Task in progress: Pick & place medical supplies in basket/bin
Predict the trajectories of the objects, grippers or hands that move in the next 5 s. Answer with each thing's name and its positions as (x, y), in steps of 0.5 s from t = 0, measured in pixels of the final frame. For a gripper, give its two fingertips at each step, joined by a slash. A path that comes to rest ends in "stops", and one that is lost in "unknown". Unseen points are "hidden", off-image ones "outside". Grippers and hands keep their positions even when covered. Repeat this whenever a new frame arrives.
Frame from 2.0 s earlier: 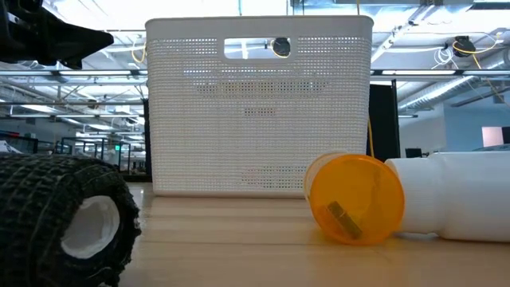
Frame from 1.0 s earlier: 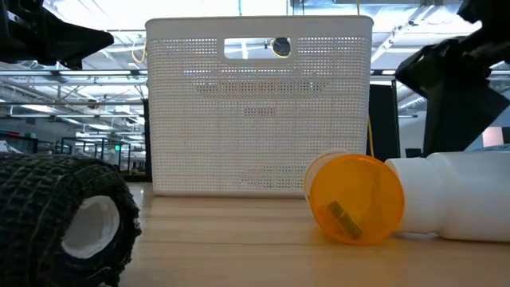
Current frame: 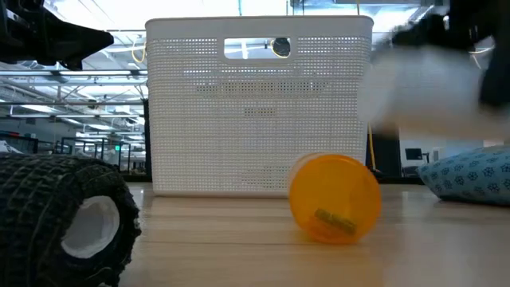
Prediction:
white plastic bottle: (437, 92) hidden (413, 2) (393, 4) (309, 5) hidden hidden hidden hidden hidden hidden
orange pill bottle: (334, 199) (384, 199) (382, 199) (373, 199) stops
robot's left gripper: (112, 37)/(110, 35) (112, 38)/(110, 35) (112, 38)/(110, 36) (112, 41)/(110, 39) (112, 41)/(110, 39) (112, 44)/(110, 42) stops
robot's right gripper: (446, 133)/(399, 144) outside outside/(394, 2) outside outside (259, 73)/(258, 76) (247, 131)/(244, 130) (243, 170)/(236, 166) (249, 194)/(241, 191) (255, 184)/(246, 178) (254, 79)/(249, 83)

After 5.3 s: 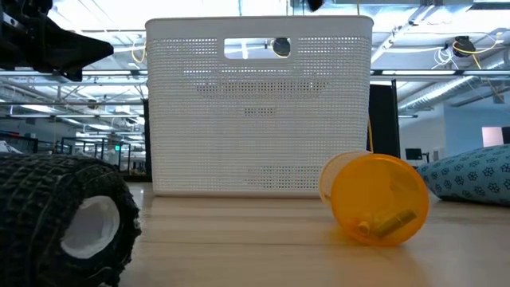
robot's left gripper: (112, 47)/(110, 45) (112, 47)/(110, 44) (112, 49)/(110, 46) (112, 50)/(110, 47) (112, 50)/(110, 47) (109, 56)/(106, 53) outside outside outside (17, 93)/outside (17, 149)/outside
robot's right gripper: outside/(289, 2) outside outside (414, 28)/(414, 28) (407, 70)/(407, 70) (408, 78)/(408, 78) stops

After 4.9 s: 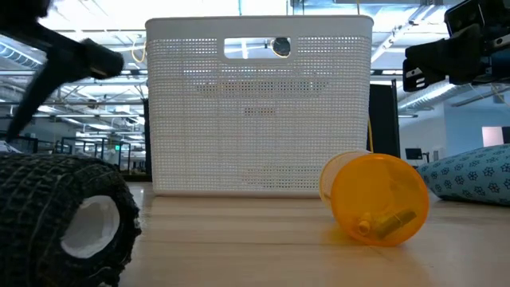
white printed packet: (6, 150) hidden hidden hidden hidden (16, 6) (52, 21) (102, 7) (121, 6) hidden (257, 27)
robot's left gripper: (6, 139)/outside outside outside outside outside outside outside outside outside outside outside

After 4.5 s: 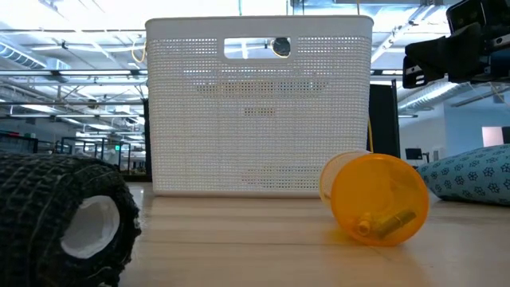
white printed packet: hidden (257, 27) (262, 48) (265, 64) hidden hidden hidden hidden hidden hidden hidden
robot's left gripper: outside outside (239, 76)/(239, 76) (240, 122)/(240, 122) (240, 147)/(240, 147) (235, 147)/(235, 147) (241, 145)/(238, 146) (251, 115)/(239, 121) (214, 42)/(211, 41) outside (141, 7)/(141, 7)

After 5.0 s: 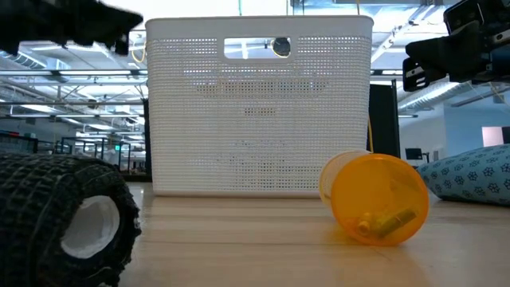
orange pill bottle: (375, 199) (375, 199) (375, 199) (375, 199) (375, 199) (375, 199) (375, 199) (374, 198) (374, 197) (357, 91) hidden
robot's left gripper: (141, 14)/(141, 14) (126, 37)/(126, 37) (127, 42)/(126, 41) (130, 45)/(129, 45) (131, 54)/(129, 52) (130, 58)/(128, 56) (130, 59)/(128, 57) (130, 63)/(128, 61) stops
robot's right gripper: (408, 71)/(408, 71) (407, 71)/(407, 71) (408, 71)/(408, 71) (411, 26)/(411, 26) outside outside (385, 85)/(292, 82) (413, 203)/(305, 175) (393, 256)/(302, 226) (370, 165)/(307, 157) outside

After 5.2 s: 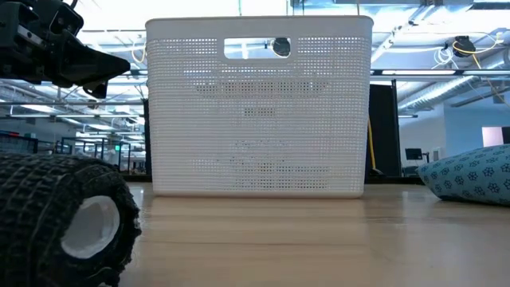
robot's right gripper: outside outside/(370, 8) (397, 7)/(381, 23) outside (260, 49)/(260, 57) (280, 154)/(276, 151) (300, 193)/(294, 189) (292, 164)/(286, 157) (285, 76)/(283, 81) outside (420, 8)/(420, 8)

